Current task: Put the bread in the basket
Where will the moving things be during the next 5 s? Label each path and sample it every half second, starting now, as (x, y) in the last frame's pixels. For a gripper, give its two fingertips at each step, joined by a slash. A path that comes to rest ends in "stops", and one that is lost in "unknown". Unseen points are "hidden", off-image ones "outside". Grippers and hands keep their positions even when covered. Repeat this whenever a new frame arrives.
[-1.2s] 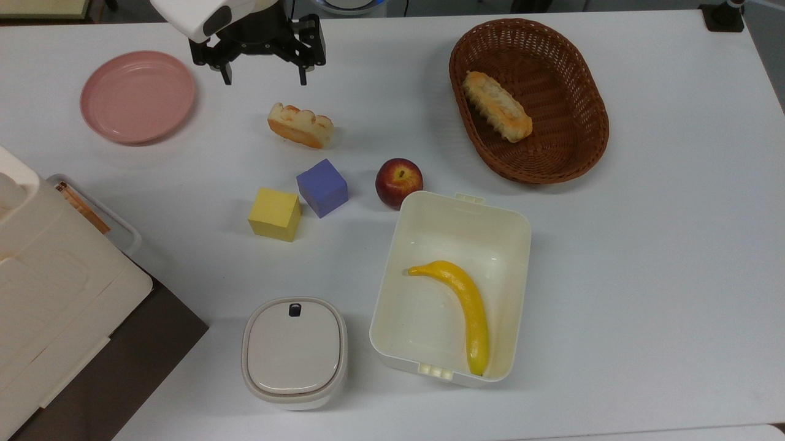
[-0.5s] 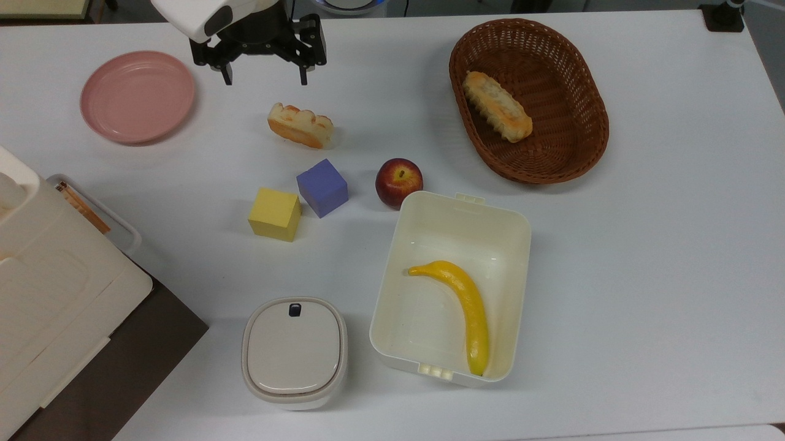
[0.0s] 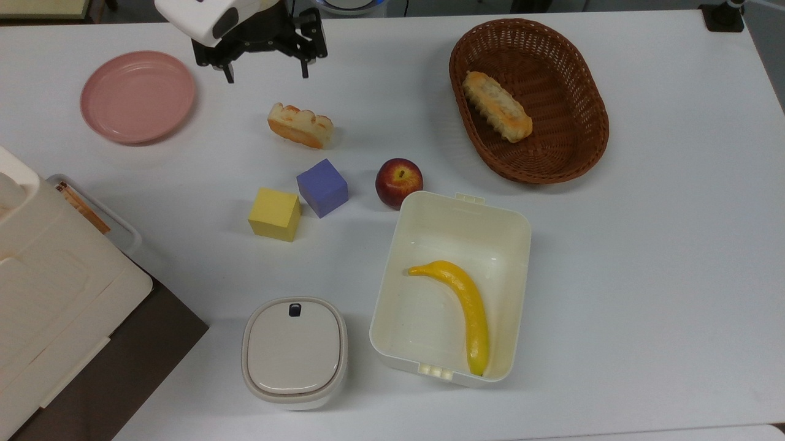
short bread roll with orange ridges: (300, 125) (300, 125) (300, 125) (300, 125) (300, 125) (300, 125) (300, 125) (300, 125) (300, 125) (299, 122) (315, 106)
gripper: (233, 76)/(301, 72) (237, 69)/(302, 58) (238, 66)/(303, 55) (241, 63)/(307, 62) (242, 65)/(304, 49) (236, 67)/(296, 47) (240, 66)/(293, 39) (251, 84)/(294, 53) (264, 123)/(302, 91) (283, 129)/(303, 110) (301, 96)/(305, 92)

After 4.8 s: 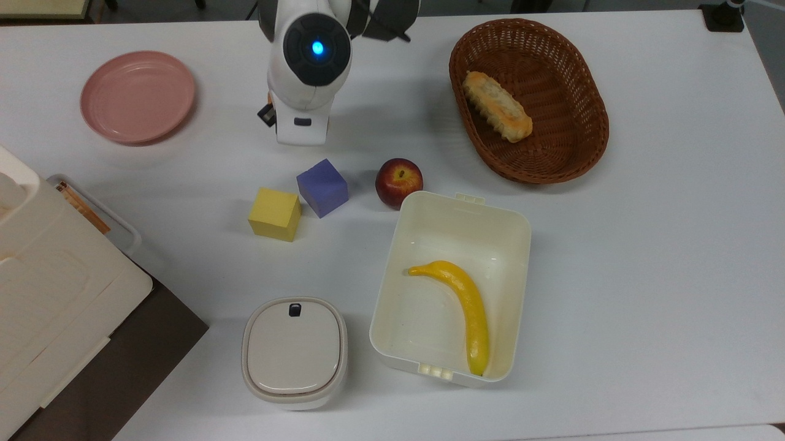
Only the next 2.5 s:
short bread roll with orange ridges: (298, 113) (359, 96) (455, 83) (495, 78) (527, 78) (535, 78)
gripper: (286, 109)/(291, 104) (347, 81)/(351, 78) (449, 65)/(453, 62) (481, 61)/(511, 33) (368, 86)/(419, 58) (274, 101)/(333, 84)

